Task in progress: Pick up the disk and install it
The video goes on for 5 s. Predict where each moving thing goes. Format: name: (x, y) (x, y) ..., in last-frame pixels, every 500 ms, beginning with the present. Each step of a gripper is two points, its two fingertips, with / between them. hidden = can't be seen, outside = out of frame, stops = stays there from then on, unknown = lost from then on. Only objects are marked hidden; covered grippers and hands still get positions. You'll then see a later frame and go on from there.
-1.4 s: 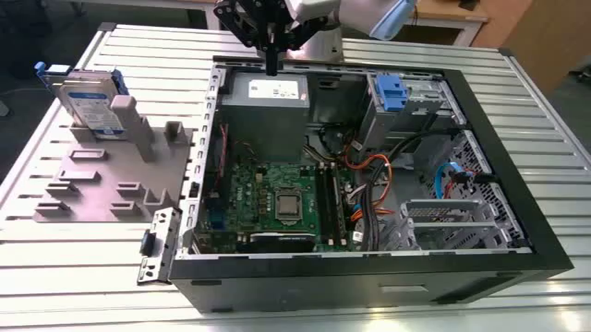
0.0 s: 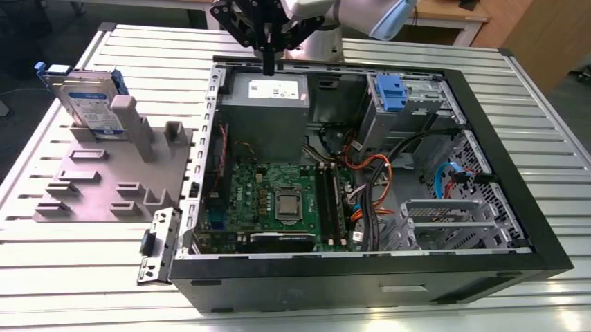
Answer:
gripper: (273, 72)/(272, 71) (272, 72)/(272, 71) (272, 71)/(271, 71) (269, 71)/(268, 71) (266, 71)/(266, 71) (265, 71)/(265, 71) (263, 71)/(263, 71) (261, 71)/(260, 71) (258, 71)/(258, 71) stops

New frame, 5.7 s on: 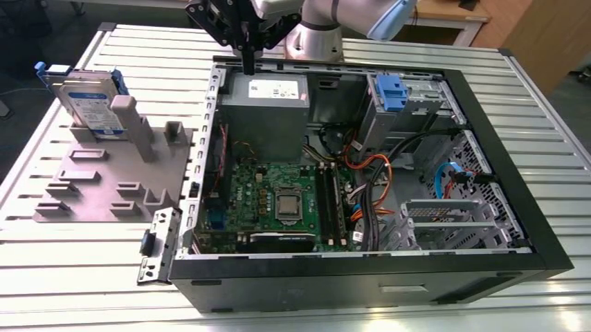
gripper: (254, 71)/(254, 71) (254, 71)/(253, 71) (253, 71)/(253, 71) (251, 70)/(250, 70) (248, 70)/(248, 70) (248, 70)/(247, 70) (247, 70)/(246, 70) (245, 70)/(245, 70) stops

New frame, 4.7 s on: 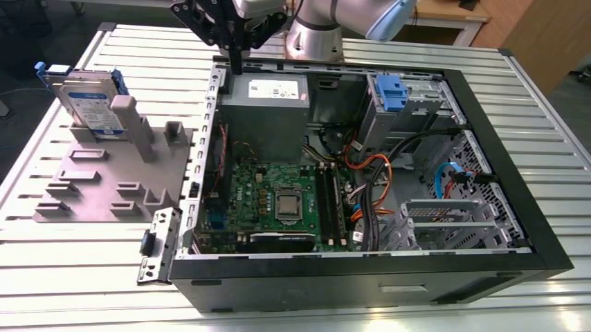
gripper: (242, 70)/(241, 70) (241, 70)/(240, 70) (239, 70)/(239, 70) (238, 70)/(237, 70) (237, 70)/(236, 70) (235, 70)/(235, 70) (234, 70)/(234, 70) (233, 70)/(232, 70) stops

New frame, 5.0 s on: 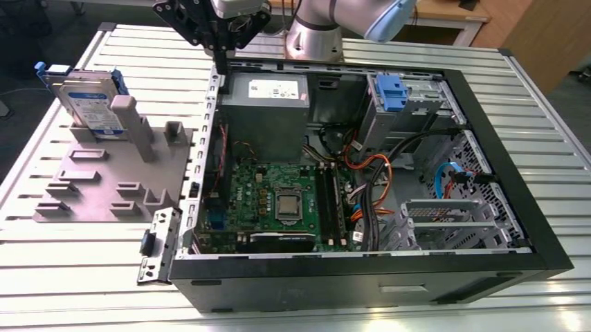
gripper: (229, 70)/(228, 70) (227, 70)/(226, 70) (226, 70)/(226, 70) (225, 70)/(225, 70) (222, 70)/(222, 70) (220, 69)/(220, 69) (220, 69)/(220, 69) (220, 69)/(220, 69) (220, 69)/(219, 69) (216, 69)/(215, 69) (212, 69)/(212, 69)

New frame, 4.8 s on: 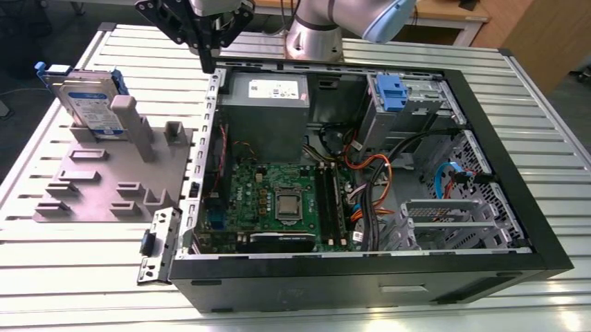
gripper: (214, 69)/(213, 69) (210, 68)/(209, 68) (209, 68)/(208, 68) (209, 68)/(208, 68) (206, 68)/(206, 68) (201, 68)/(201, 68) (196, 68)/(195, 68) (191, 67)/(191, 67) (188, 65)/(188, 65) stops

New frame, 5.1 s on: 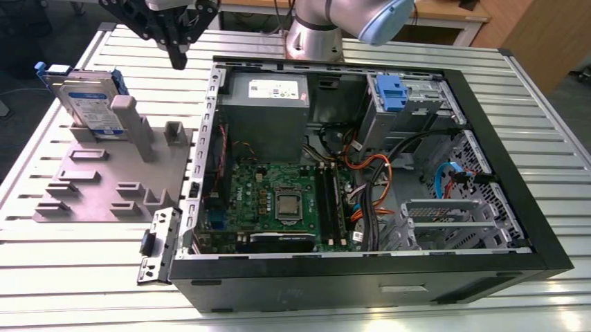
gripper: (185, 65)/(185, 65) (181, 65)/(180, 65) (176, 64)/(175, 64) (175, 64)/(175, 64) (175, 64)/(175, 64) (174, 61)/(174, 61) (164, 60)/(164, 60) (153, 59)/(153, 59) (143, 58)/(142, 58) (138, 58)/(138, 58) (137, 58)/(137, 58)

